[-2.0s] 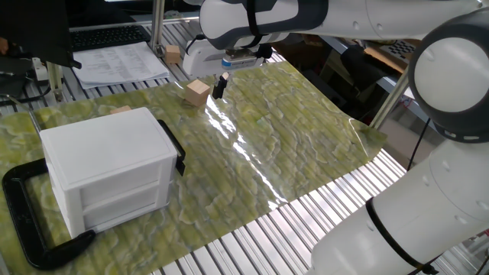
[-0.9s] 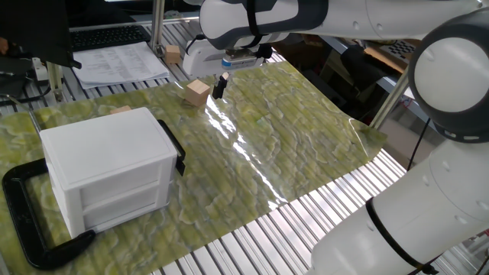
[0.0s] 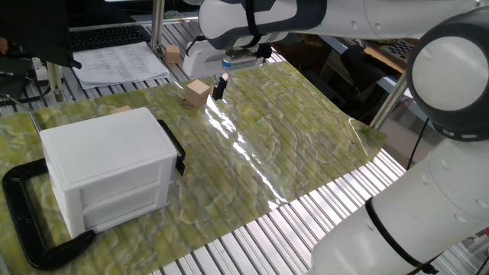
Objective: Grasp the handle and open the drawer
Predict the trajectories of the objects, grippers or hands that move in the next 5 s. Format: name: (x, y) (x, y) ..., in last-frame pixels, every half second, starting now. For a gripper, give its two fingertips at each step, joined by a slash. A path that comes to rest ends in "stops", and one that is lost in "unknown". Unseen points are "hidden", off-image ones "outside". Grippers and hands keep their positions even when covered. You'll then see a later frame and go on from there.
gripper: (217, 98)/(217, 98) (217, 101)/(217, 101) (216, 103)/(216, 103) (213, 103)/(213, 103) (201, 103)/(201, 103) (196, 99)/(196, 99) (196, 100)/(196, 100) (196, 100)/(196, 100) (196, 101)/(196, 101) (196, 101)/(196, 101) (190, 107)/(190, 107)

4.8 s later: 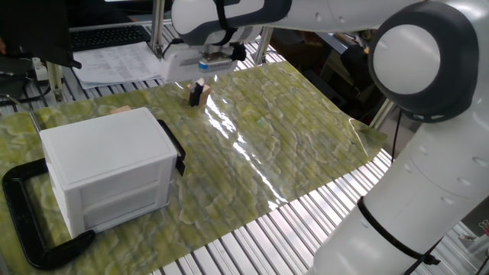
gripper: (194, 105)/(194, 105) (183, 111)/(183, 111) (182, 113)/(182, 113) (182, 113)/(182, 113) (182, 113)/(182, 113) (194, 111)/(166, 118) (191, 117)/(161, 122) (191, 116)/(160, 121) (191, 114)/(160, 119) (195, 112)/(165, 118) (196, 117)/(166, 123)

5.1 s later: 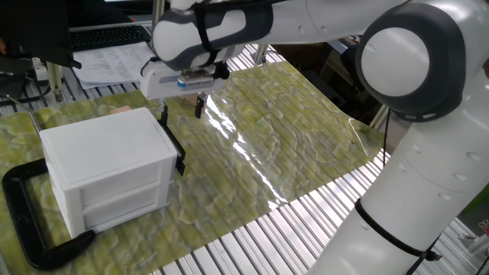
white plastic drawer with black handle: (115, 159) (115, 159) (116, 159) (118, 158) (120, 157) (123, 156) (132, 153) (141, 150) (151, 146) (162, 143) (168, 140)
gripper: (196, 118)/(166, 124) (197, 124)/(168, 131) (196, 127)/(168, 134) (196, 128)/(168, 135) (198, 127)/(170, 135) (201, 125)/(174, 133) (206, 121)/(179, 129) (212, 119)/(186, 127) (220, 115)/(196, 123) (228, 111)/(205, 121) (232, 108)/(210, 118)

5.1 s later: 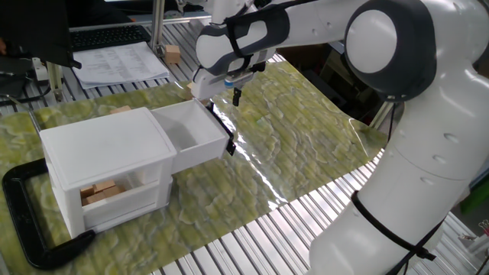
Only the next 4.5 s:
gripper: (233, 107)/(211, 117) (236, 103)/(214, 114) (229, 102)/(206, 111) (232, 94)/(209, 102) (236, 84)/(212, 91) (240, 81)/(215, 88) (244, 82)/(218, 90) (244, 82)/(218, 90) (244, 82)/(218, 90) (233, 99)/(233, 99)

